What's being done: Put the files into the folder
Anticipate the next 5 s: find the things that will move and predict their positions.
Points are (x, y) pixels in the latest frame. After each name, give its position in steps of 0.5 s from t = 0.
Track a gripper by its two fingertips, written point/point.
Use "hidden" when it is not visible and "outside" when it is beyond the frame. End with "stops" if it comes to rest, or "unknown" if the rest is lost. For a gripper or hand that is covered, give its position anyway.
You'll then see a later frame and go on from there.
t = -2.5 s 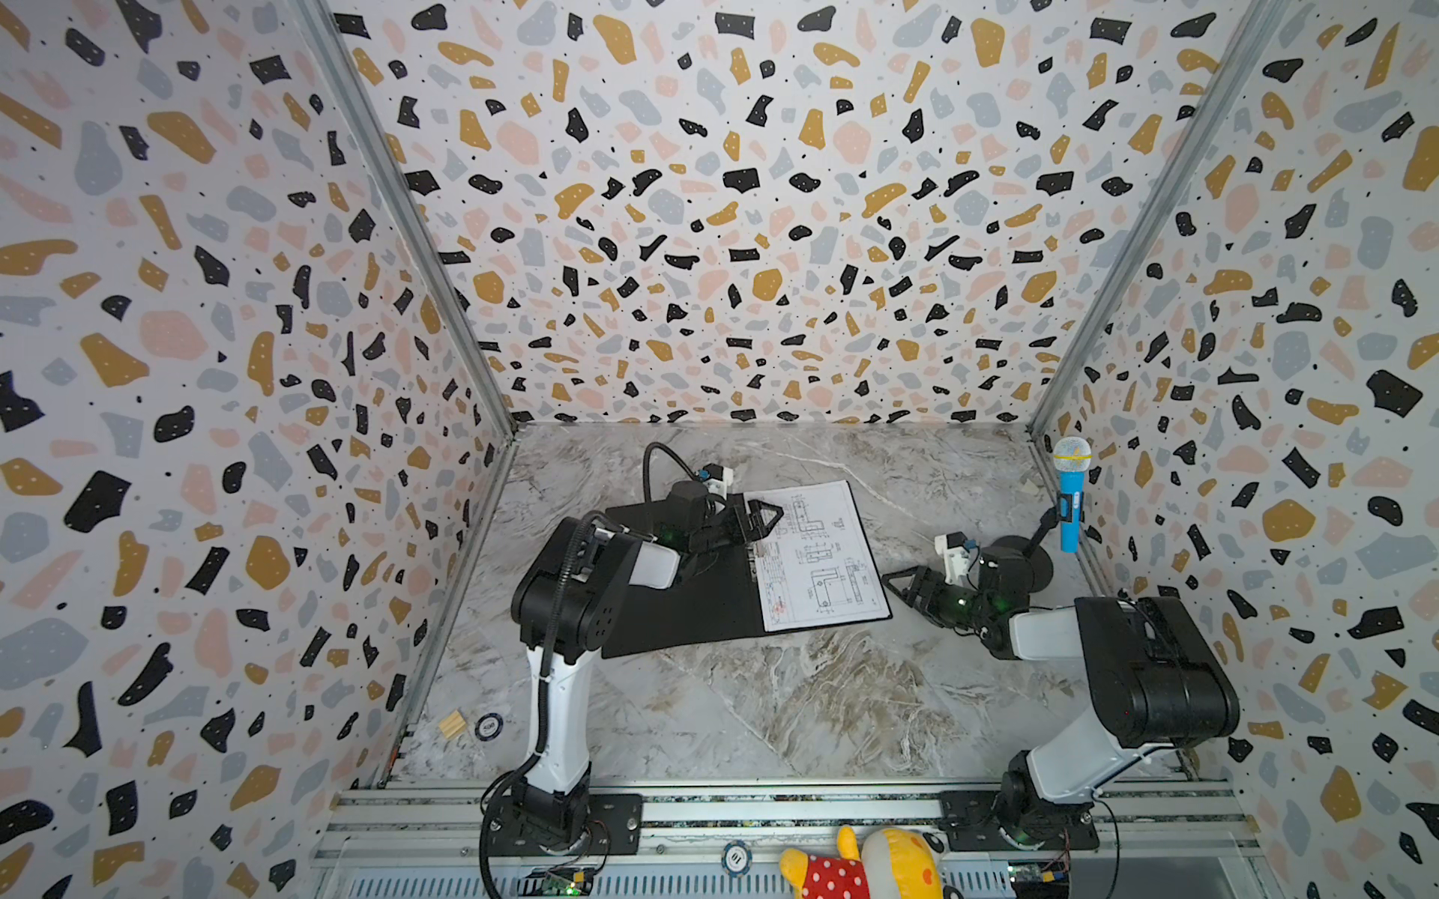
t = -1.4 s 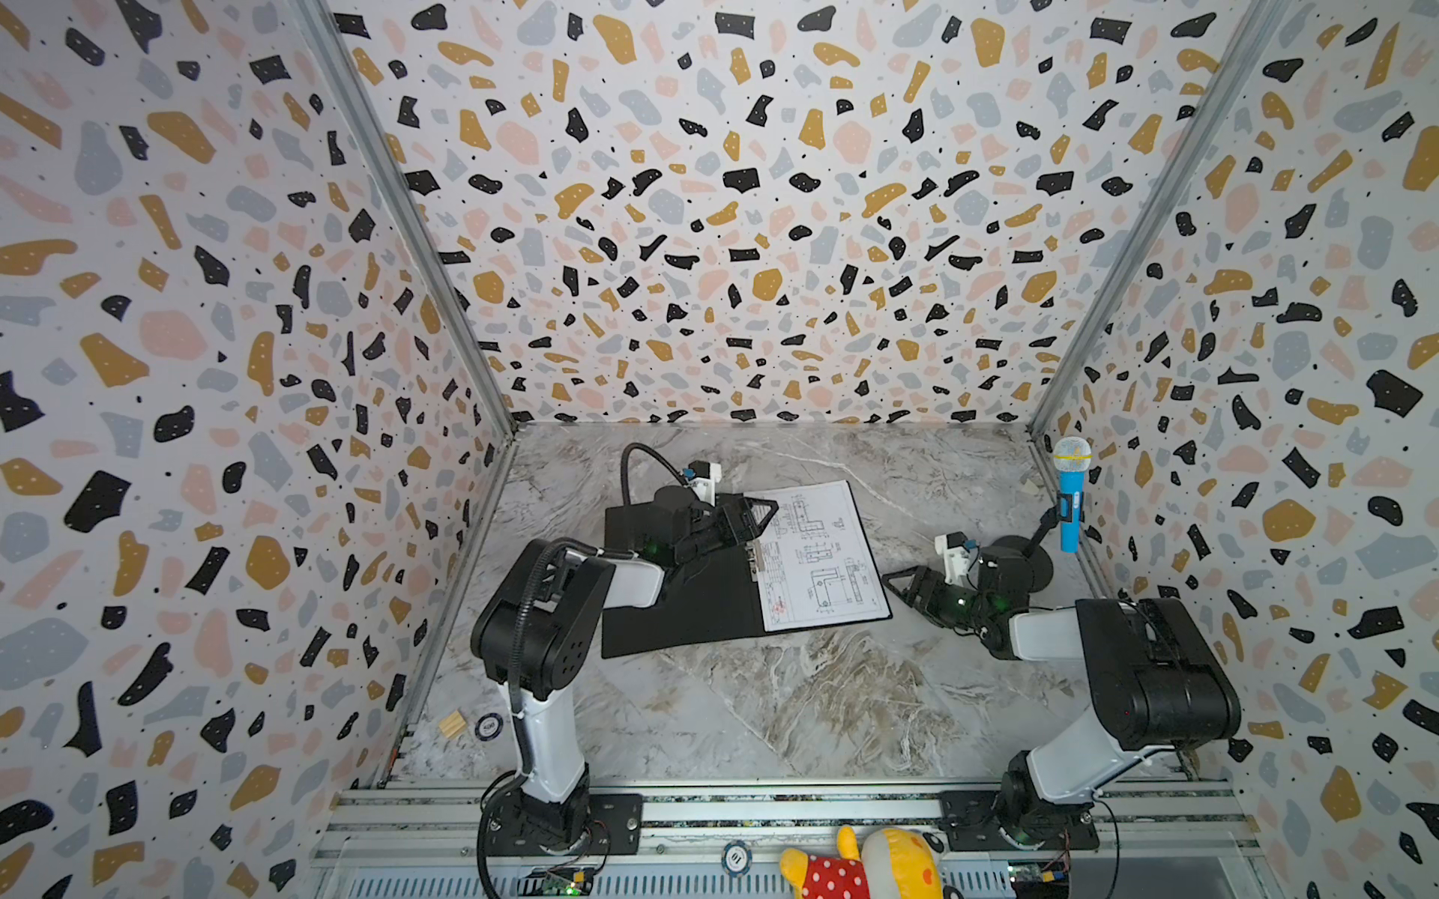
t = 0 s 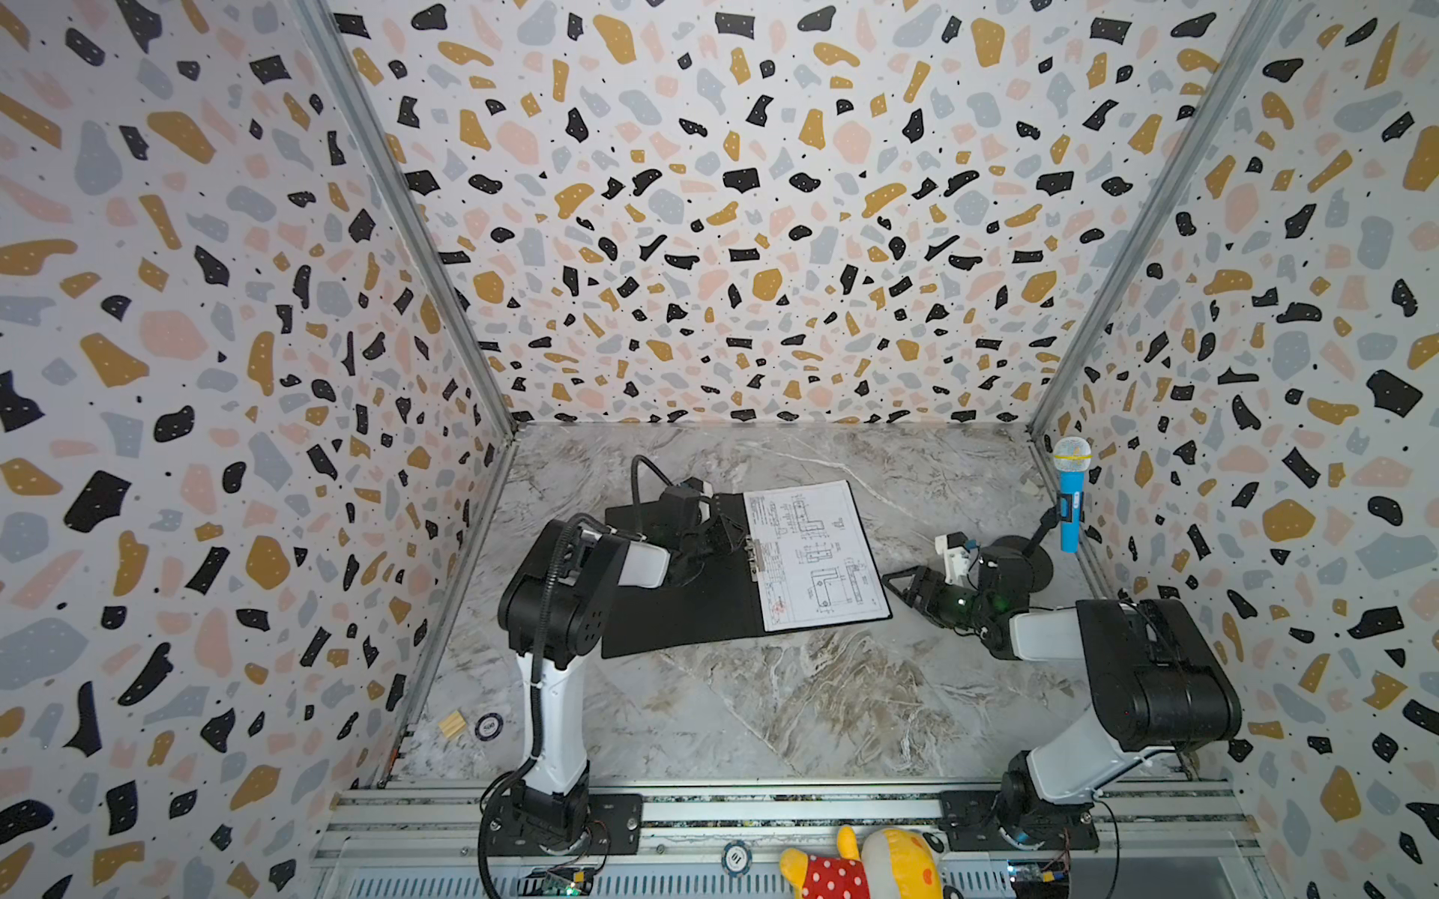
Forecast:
robot's right gripper: (885, 579)/(904, 592) (885, 579)/(904, 592) (885, 579)/(904, 593) (888, 579)/(907, 594) (848, 560)/(858, 569) (803, 550)/(809, 562) (760, 563)/(765, 577) (752, 560)/(756, 572) stops

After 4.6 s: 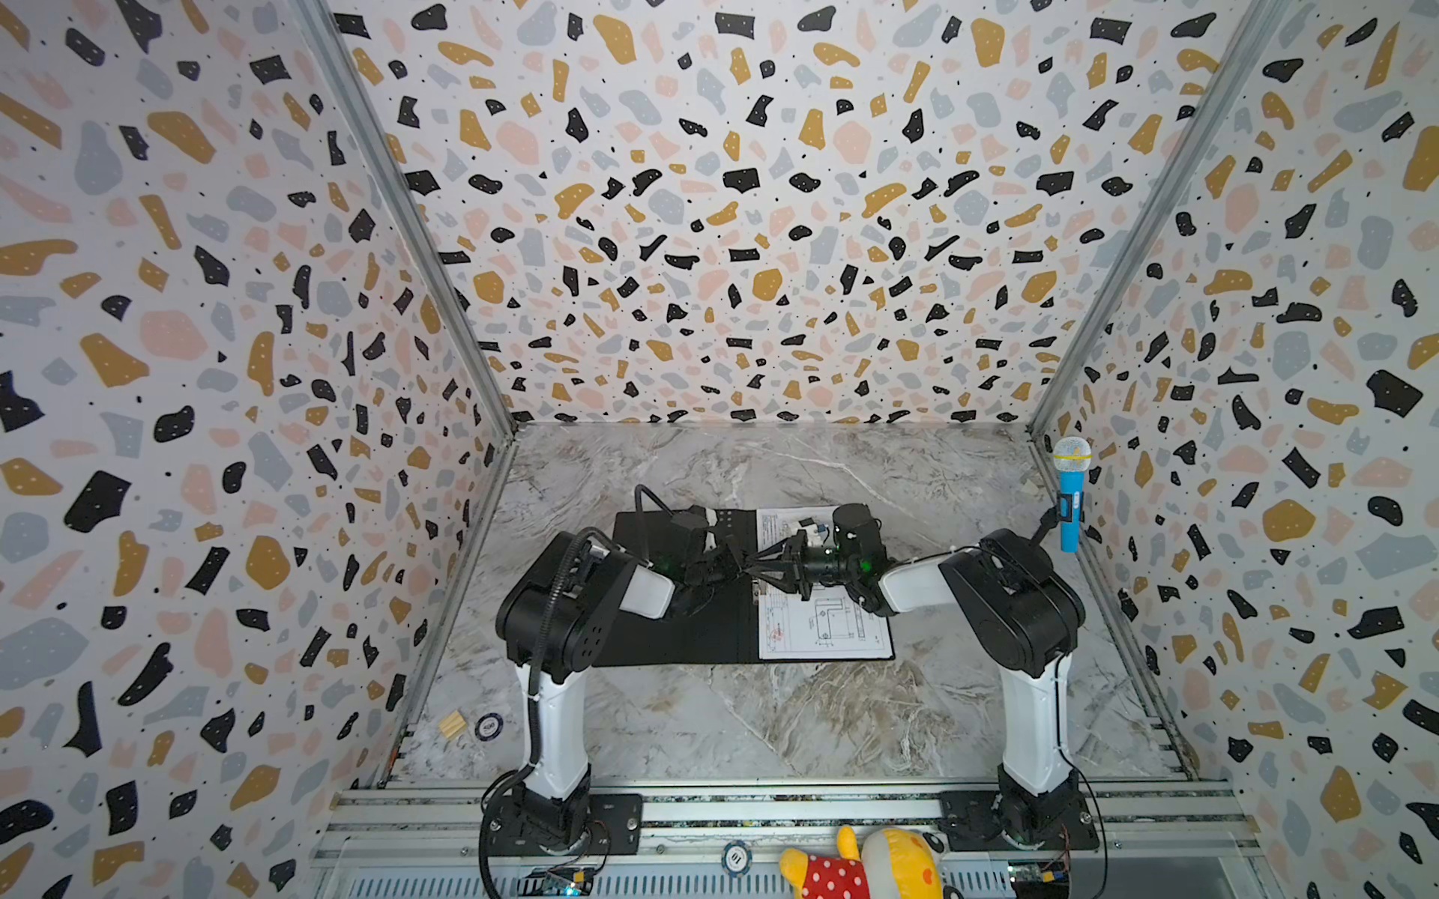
robot's right gripper: (747, 561)/(750, 572) (748, 567)/(751, 578) (749, 567)/(751, 577) (749, 573)/(751, 582) (746, 572)/(748, 580) (745, 573)/(747, 579) (746, 575)/(746, 579) (751, 588)/(751, 589) (757, 599)/(757, 599) stops

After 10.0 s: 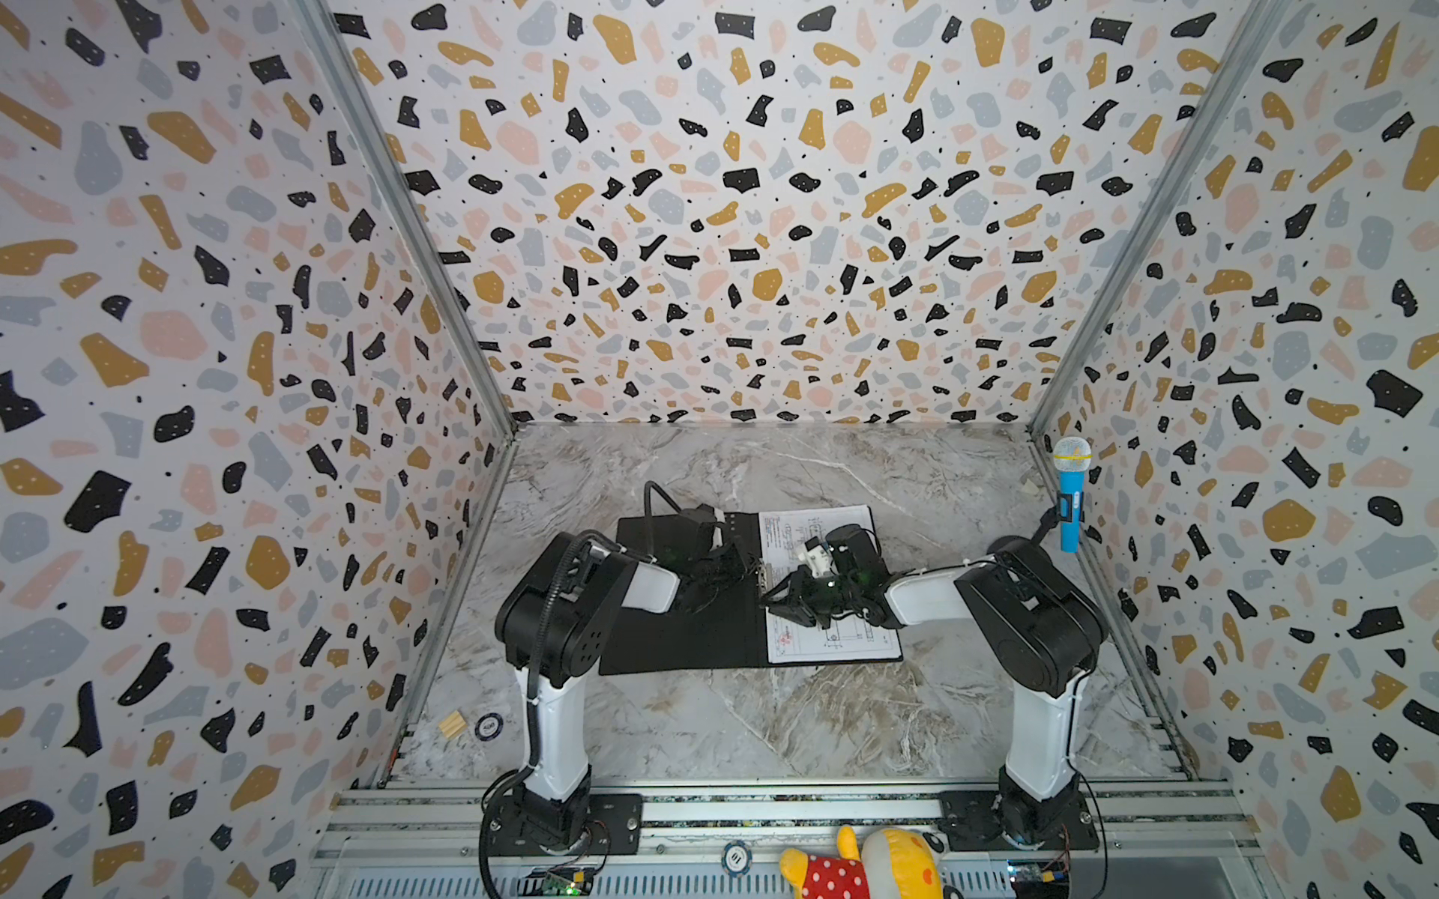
robot's left gripper: (756, 559)/(756, 559) (755, 560)/(758, 558) (750, 558)/(765, 547) (730, 551)/(766, 533) (664, 558)/(708, 539) (596, 596)/(642, 569) (597, 614)/(643, 589) (608, 605)/(654, 583) (622, 603)/(664, 580) (624, 597)/(666, 573) (620, 633)/(657, 601)
robot's right gripper: (763, 599)/(771, 607) (773, 588)/(787, 603) (816, 568)/(830, 582) (869, 562)/(889, 576) (881, 572)/(902, 586) (879, 580)/(899, 594) stops

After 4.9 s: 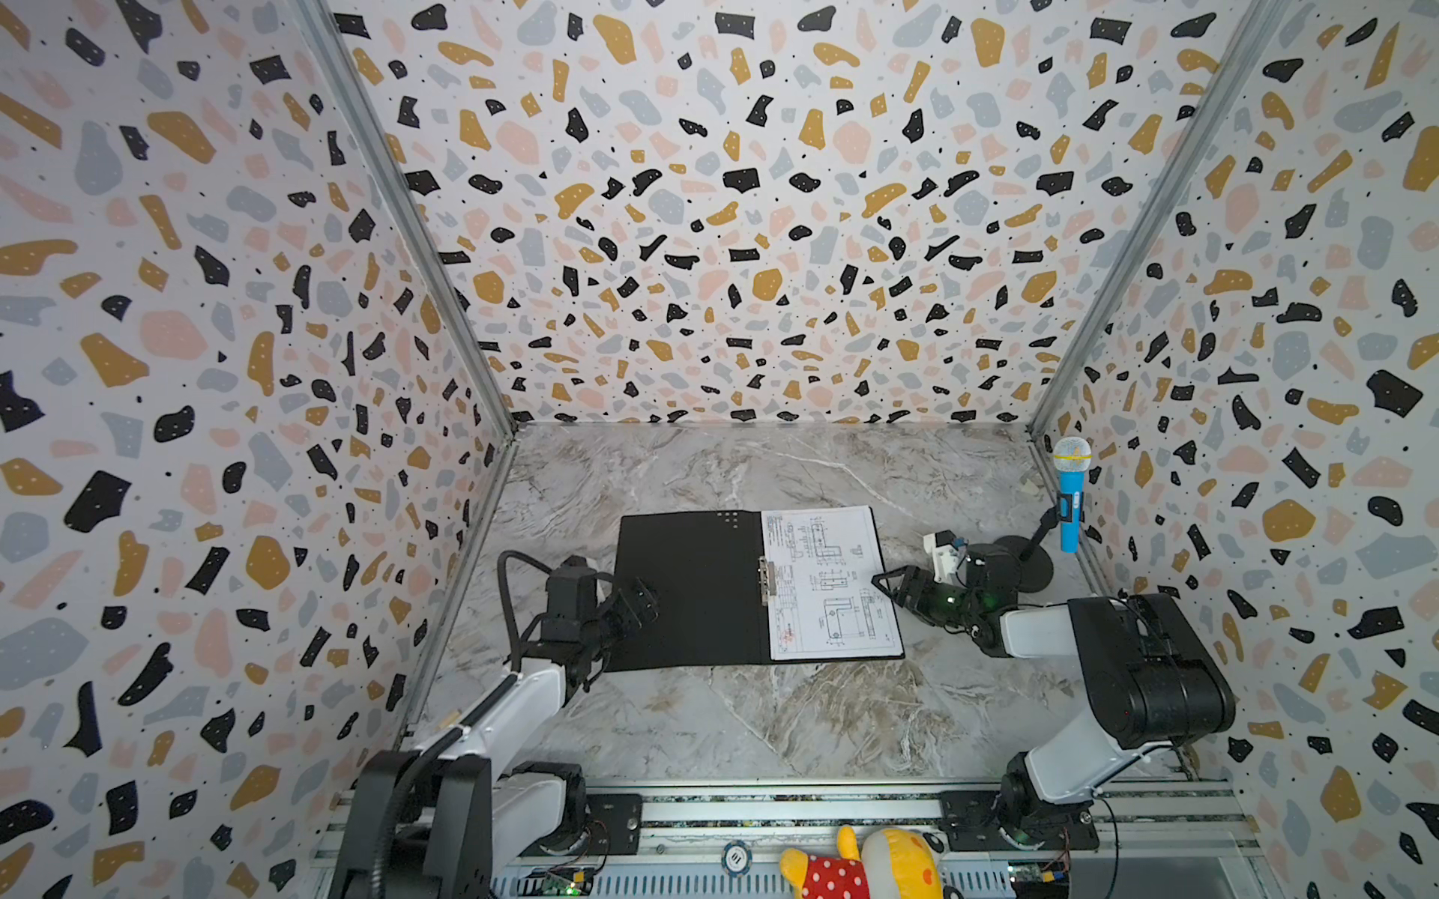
orange folder with black interior: (753, 587) (753, 587) (753, 587) (753, 587) (753, 587) (753, 587) (751, 584) (749, 580) (750, 568) (769, 558) (804, 557)
robot's left gripper: (617, 619)/(657, 590) (656, 664)/(678, 627) (697, 675)/(714, 635) (688, 645)/(689, 606) (692, 663)/(699, 621) (696, 661)/(702, 619) (699, 649)/(704, 613) (703, 641)/(707, 627) (711, 606)/(715, 601) (750, 617)/(764, 614) (774, 617)/(818, 622)

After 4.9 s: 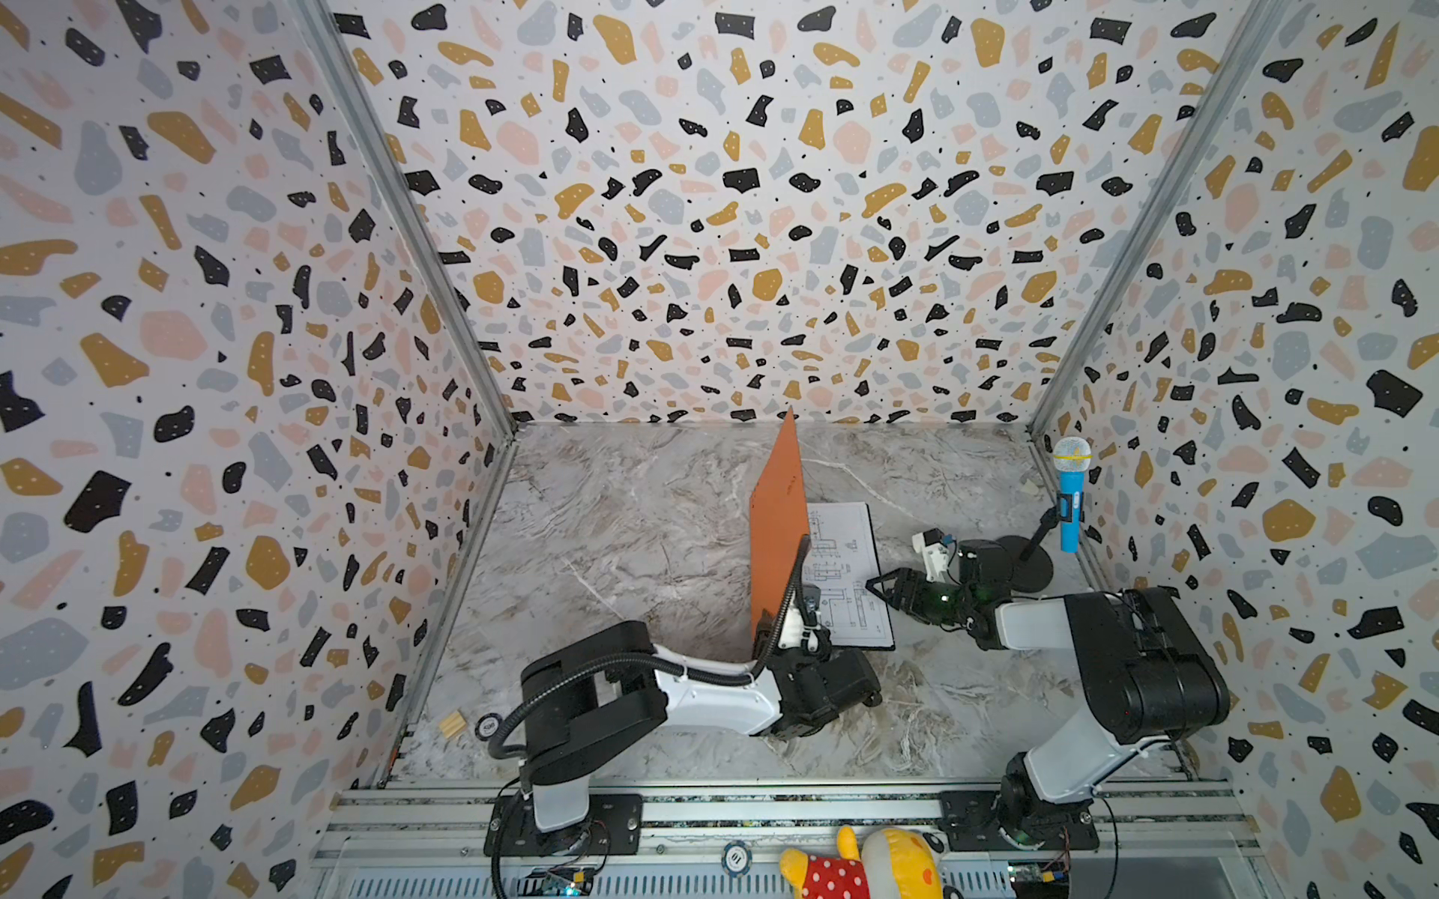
orange folder with black interior: (805, 555) (802, 562) (800, 566) (800, 572) stops
robot's left gripper: (771, 616)/(808, 618) (788, 616)/(843, 625) (763, 607)/(828, 611) (781, 605)/(846, 624) (707, 569)/(762, 561) (691, 608)/(740, 597) (727, 597)/(771, 585) (704, 583)/(750, 569) (649, 578)/(698, 558) (620, 586)/(671, 562) (536, 592)/(592, 557)
robot's right gripper: (868, 585)/(886, 595) (874, 585)/(892, 595) (885, 584)/(903, 596) (886, 585)/(904, 597) (884, 586)/(901, 599) (860, 586)/(878, 598) (850, 566)/(866, 579) (871, 545)/(892, 558) (927, 540)/(963, 546) (962, 566)/(1010, 571) (941, 548)/(996, 547)

